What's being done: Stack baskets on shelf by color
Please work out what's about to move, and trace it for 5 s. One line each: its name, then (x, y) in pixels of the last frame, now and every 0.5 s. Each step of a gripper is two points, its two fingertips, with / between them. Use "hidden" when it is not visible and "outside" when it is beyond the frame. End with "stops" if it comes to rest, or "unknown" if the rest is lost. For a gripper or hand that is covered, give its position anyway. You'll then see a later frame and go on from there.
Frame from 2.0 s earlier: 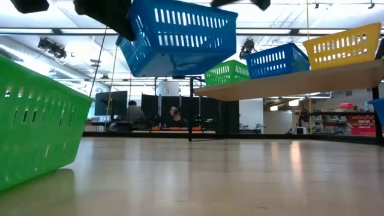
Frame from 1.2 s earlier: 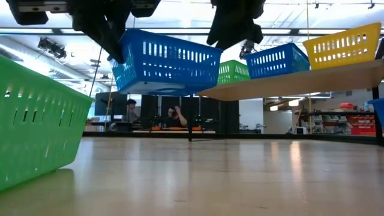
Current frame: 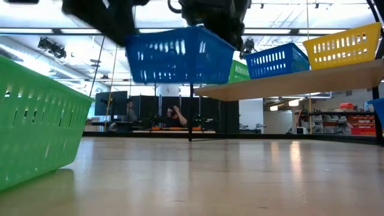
blue plastic basket: (180, 56) (215, 24) (253, 13) (270, 27) (274, 39) (276, 49) (277, 56) stops
robot's left gripper: (140, 41)/(129, 43) outside outside (192, 0)/outside (190, 25)/(189, 22) (191, 22)/(190, 18) (191, 23)/(190, 19) (190, 26)/(189, 23) (190, 26)/(189, 23) (190, 25)/(189, 22) (190, 19)/(188, 15)
robot's right gripper: (209, 75)/(209, 75) (232, 44)/(232, 44) (268, 25)/(268, 25) (282, 30)/(282, 30) (285, 38)/(285, 38) (289, 46)/(289, 47) (289, 50)/(290, 50) (288, 50)/(292, 50) (294, 41)/(298, 44) (295, 13)/(298, 22) outside/(378, 14)

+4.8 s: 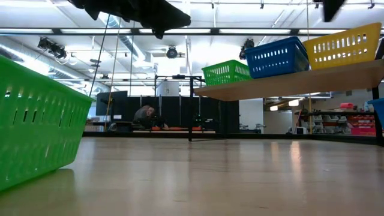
yellow plastic basket: hidden hidden hidden hidden hidden hidden hidden (382, 17) (369, 13) (353, 8) (335, 4)
robot's left gripper: (190, 22)/(189, 19) (189, 17)/(188, 13) (188, 11)/(186, 6) (183, 16)/(182, 14) (181, 18)/(180, 15) (179, 19)/(177, 16) (176, 11)/(174, 8) (174, 7)/(172, 3) stops
robot's right gripper: (332, 8)/(329, 21) outside outside outside outside outside outside outside outside outside outside

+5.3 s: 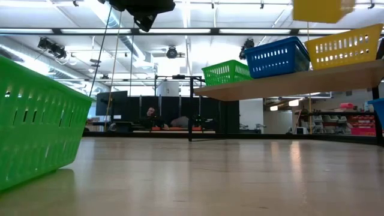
yellow plastic basket: (324, 2) (333, 8) (342, 14) (351, 20) (347, 24) (346, 40) (346, 44) stops
robot's right gripper: outside outside outside outside outside (383, 5)/(381, 12) outside/(370, 6) (363, 16)/(361, 22) (360, 19)/(357, 24) (357, 8)/(355, 14) (348, 16)/(347, 20)

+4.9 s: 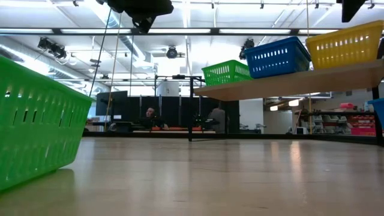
robot's right gripper: (348, 15)/(347, 20) (348, 17)/(347, 24) (351, 23)/(350, 31) (345, 17)/(345, 28) (353, 17)/(352, 28) (306, 9)/(307, 21) (273, 45)/(275, 50) (266, 35)/(269, 42) (273, 44)/(276, 46) (273, 51)/(276, 52) (264, 52)/(268, 55)

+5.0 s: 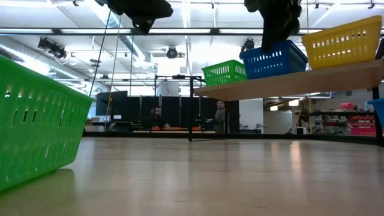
robot's left gripper: (171, 14)/(169, 10) (171, 14)/(169, 10) (171, 14)/(169, 10) (171, 14)/(169, 10) (169, 17)/(167, 12) (124, 69)/(124, 66) (38, 68)/(36, 64) outside outside outside outside
robot's right gripper: (264, 52)/(268, 55) (268, 53)/(272, 56) (270, 55)/(273, 57) (260, 35)/(263, 40) outside outside/(247, 5) (259, 35)/(248, 49) (237, 51)/(230, 57) (241, 50)/(233, 59) (244, 48)/(236, 58) (244, 49)/(236, 58)

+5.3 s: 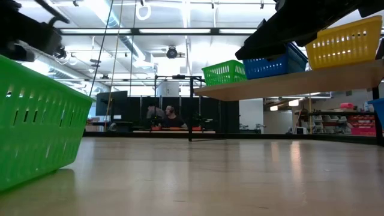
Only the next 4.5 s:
green plastic basket: hidden hidden hidden hidden (109, 70) (185, 25) (215, 32) (220, 40) (224, 54) (226, 65)
robot's left gripper: outside outside outside outside (113, 71)/(113, 71) (186, 21)/(186, 21) (213, 48)/(213, 48) (218, 51)/(218, 52) (219, 59)/(217, 61) (218, 65)/(216, 68)
robot's right gripper: (244, 49)/(236, 58) (247, 54)/(238, 63) (248, 56)/(240, 65) (248, 56)/(240, 65) (248, 55)/(240, 65) (247, 55)/(240, 66) (250, 52)/(243, 65) (254, 56)/(246, 68) (256, 57)/(248, 69) (259, 62)/(250, 72)

